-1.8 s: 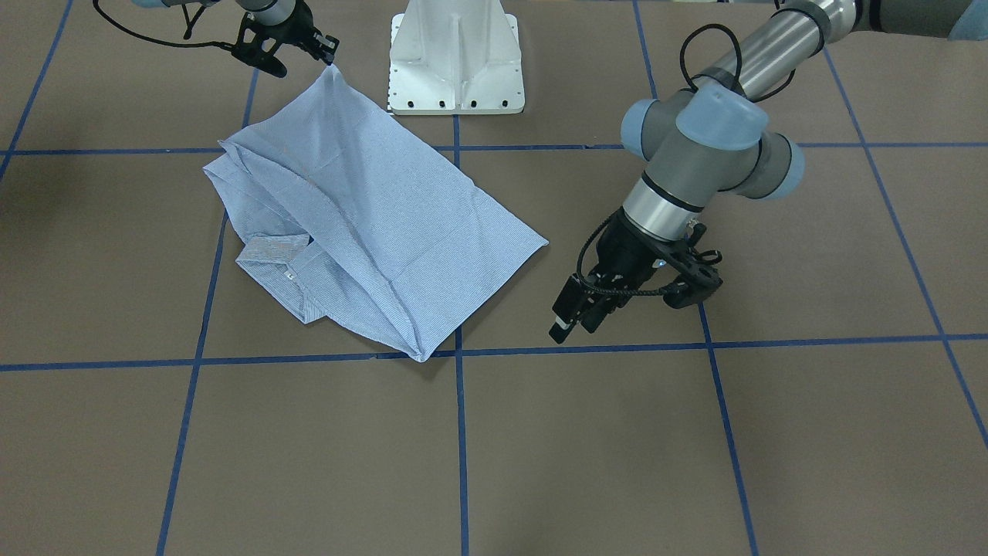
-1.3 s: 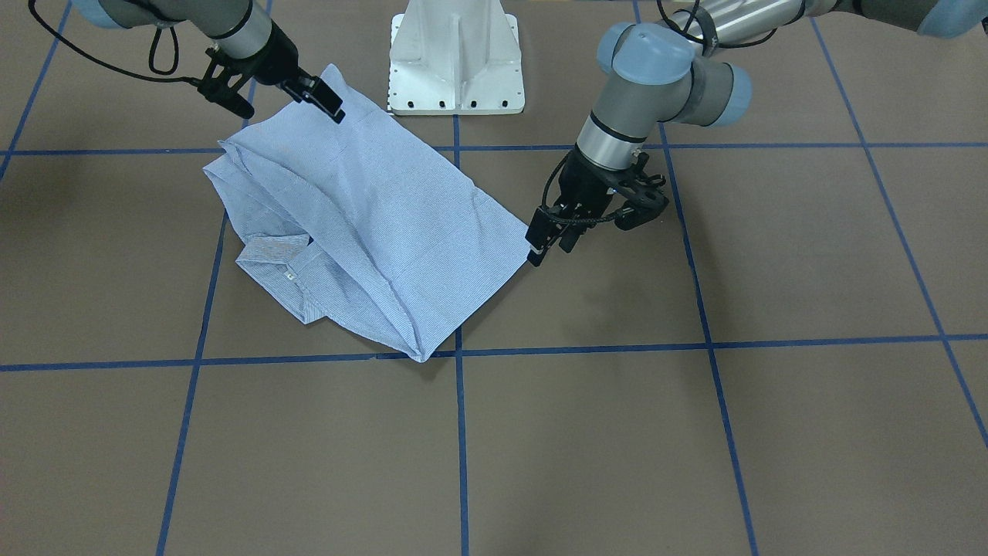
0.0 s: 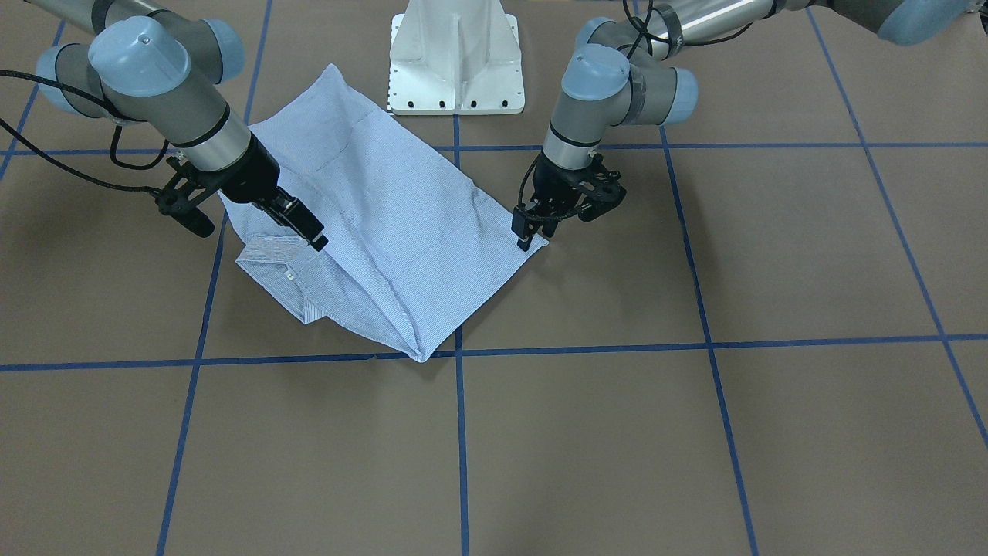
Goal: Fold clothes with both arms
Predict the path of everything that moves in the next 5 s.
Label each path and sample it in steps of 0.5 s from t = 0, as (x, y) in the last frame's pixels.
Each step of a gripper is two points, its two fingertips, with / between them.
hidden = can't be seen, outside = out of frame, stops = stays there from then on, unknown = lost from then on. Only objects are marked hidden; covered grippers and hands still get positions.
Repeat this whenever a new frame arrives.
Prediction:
light blue striped shirt: (370, 221) (399, 253) (427, 286) (456, 318) stops
robot's left gripper: (546, 235)/(521, 249) (536, 249)/(535, 250) (569, 318)/(569, 318) (585, 436)/(585, 437) (612, 431)/(581, 444) (684, 382)/(644, 391) (700, 369)/(660, 377) stops
robot's right gripper: (323, 246)/(288, 223) (326, 248)/(291, 225) (329, 248)/(294, 225) (343, 244)/(306, 223) (395, 233)/(354, 219) (419, 210)/(369, 207) (426, 200)/(375, 203) (408, 211)/(358, 215) (346, 210)/(294, 217) (346, 203)/(292, 206) (392, 192)/(344, 181)

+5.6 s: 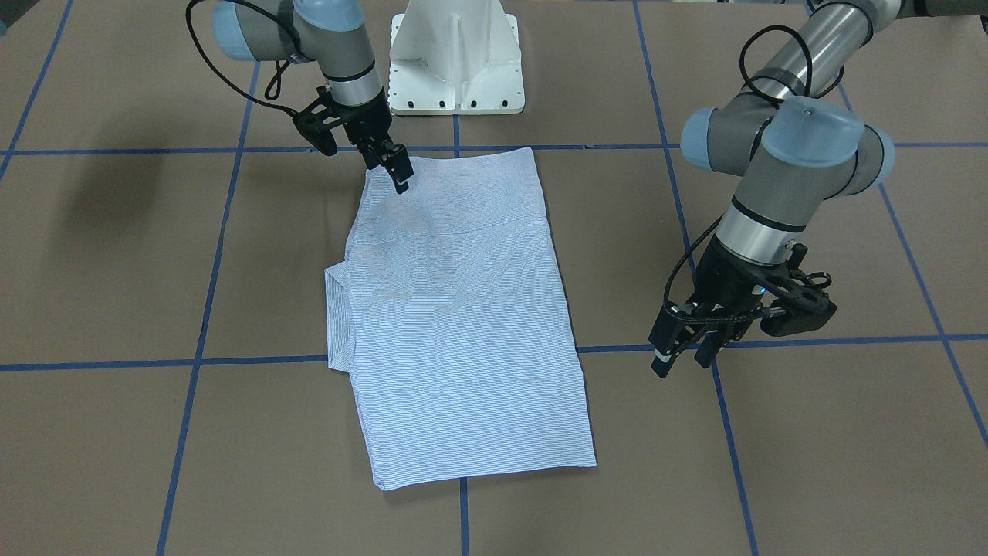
robot's left gripper: (698, 365)/(658, 373) (698, 361)/(658, 370) (698, 361)/(657, 369) (695, 360)/(656, 369) (695, 360)/(655, 369) (695, 360)/(655, 369) (674, 335)/(640, 346) (591, 224)/(566, 232) (544, 170)/(522, 177) (533, 155)/(515, 161) (519, 153)/(517, 154)
robot's right gripper: (403, 191)/(376, 169) (400, 200)/(378, 178) (397, 200)/(377, 180) (392, 194)/(371, 172) (393, 189)/(373, 168) (387, 181)/(384, 178) (387, 175)/(386, 174) stops

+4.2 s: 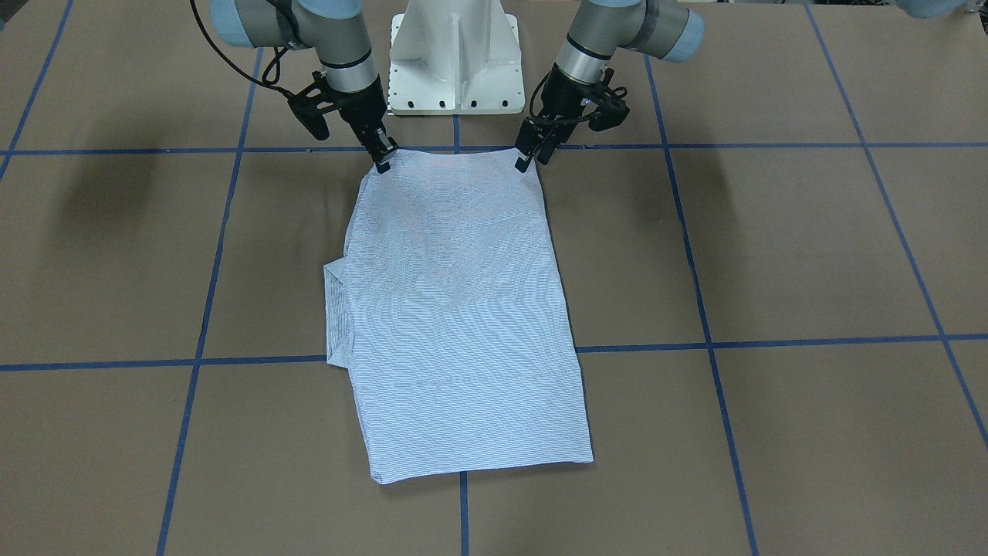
light blue striped shirt: (459, 318) (459, 317) (459, 315) (459, 311) (459, 328) (460, 348) (461, 367) (463, 376) (465, 383) stops
robot's left gripper: (538, 162)/(518, 169) (528, 155)/(517, 159) (513, 147)/(513, 147) (514, 158)/(513, 158) (533, 212)/(532, 212) (548, 279)/(547, 280) (547, 326)/(547, 327) (558, 374)/(557, 375) (560, 404)/(560, 404) (568, 415)/(565, 417) (596, 419)/(574, 438)
robot's right gripper: (385, 171)/(384, 170) (385, 170)/(384, 169) (387, 166)/(386, 165) (384, 172)/(383, 171) (372, 224)/(371, 223) (370, 293)/(369, 292) (386, 344)/(385, 342) (382, 383)/(381, 381) (382, 402)/(381, 400) (381, 421)/(380, 419) (391, 467)/(365, 432)

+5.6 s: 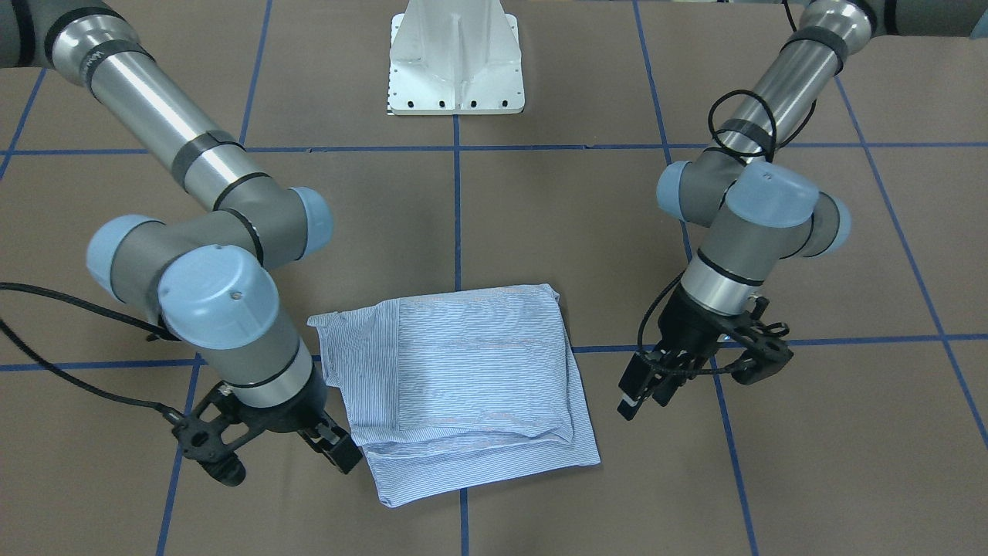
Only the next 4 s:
robot's left gripper: (657, 403)/(626, 414) (765, 338)/(708, 331) (940, 281)/(873, 260) outside/(977, 215) outside outside outside outside outside
robot's right gripper: (345, 463)/(300, 424) (193, 405)/(130, 389) (24, 316)/outside outside outside outside outside outside outside

